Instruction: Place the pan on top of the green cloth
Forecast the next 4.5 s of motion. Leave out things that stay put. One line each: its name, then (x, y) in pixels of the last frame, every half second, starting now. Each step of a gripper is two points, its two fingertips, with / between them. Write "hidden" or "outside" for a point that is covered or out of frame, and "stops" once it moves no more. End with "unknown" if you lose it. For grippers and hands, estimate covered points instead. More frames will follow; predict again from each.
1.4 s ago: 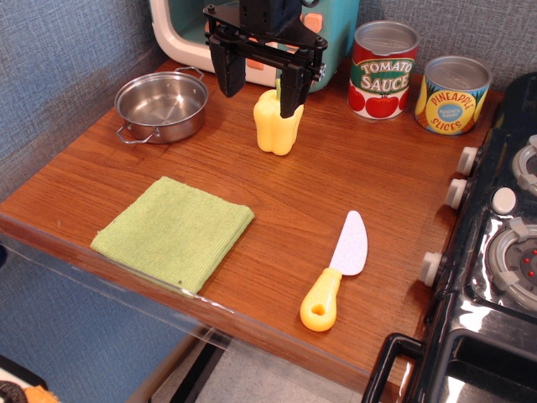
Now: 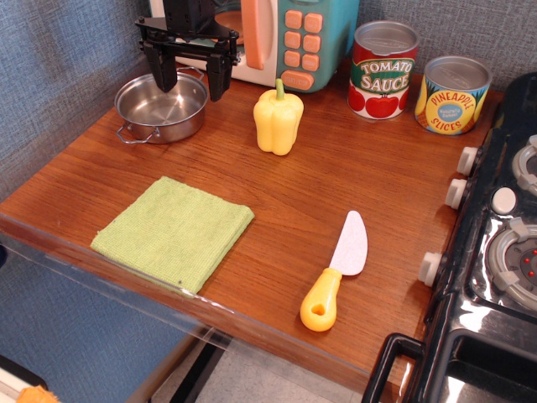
silver two-handled pan: (162, 107) (162, 107) (162, 107) (162, 114) (161, 146) (159, 178) (157, 211) (166, 223) (174, 229) (174, 229)
black robot gripper: (166, 92)/(216, 101) (179, 114)/(228, 124) (188, 121)/(225, 132) (194, 133)/(209, 139) (193, 165)/(209, 172) (192, 197)/(209, 204) (190, 228)/(209, 237) (200, 250)/(216, 258) (201, 254)/(230, 266) (188, 189)/(248, 211)

